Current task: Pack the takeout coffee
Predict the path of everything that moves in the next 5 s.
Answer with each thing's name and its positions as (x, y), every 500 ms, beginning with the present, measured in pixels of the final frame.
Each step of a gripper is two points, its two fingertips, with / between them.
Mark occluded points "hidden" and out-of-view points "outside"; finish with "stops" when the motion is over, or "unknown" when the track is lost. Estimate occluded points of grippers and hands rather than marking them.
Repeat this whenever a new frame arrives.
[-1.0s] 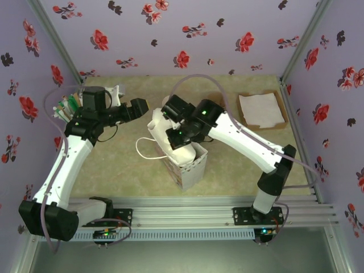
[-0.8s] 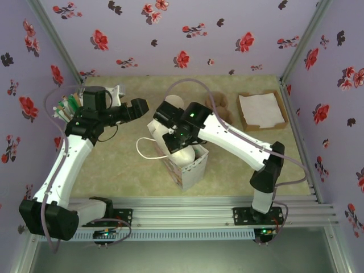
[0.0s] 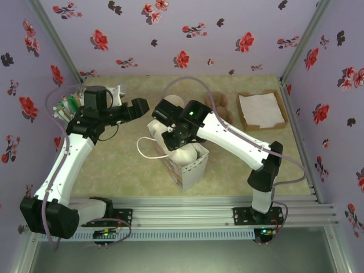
robot's left gripper: (137, 111)/(149, 105) (137, 111)/(149, 105) (137, 111)/(149, 105) (137, 111)/(150, 105) (121, 109)/(137, 104) (118, 145)/(131, 139) (142, 152)/(152, 146) (151, 138)/(161, 133) (143, 134)/(155, 128) (118, 140)/(137, 134) (106, 135)/(127, 131)
robot's right gripper: (172, 145)/(178, 142) (170, 134)/(178, 130) (168, 132)/(168, 132) (169, 140)/(174, 138) (172, 123)/(189, 117) (209, 118)/(227, 116) (221, 134)/(238, 135) (223, 139)/(240, 141) (229, 136)/(253, 139) (240, 135)/(265, 137) (257, 135)/(279, 142)

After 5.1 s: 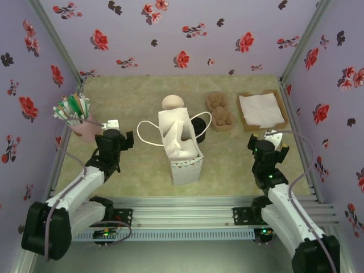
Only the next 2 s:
robot's left gripper: (105, 134)/(127, 131) (97, 130)/(117, 127) stops
robot's right gripper: (259, 136)/(281, 143) (259, 134)/(278, 143) (249, 127)/(268, 132) (247, 125)/(266, 129) (247, 125)/(266, 129)

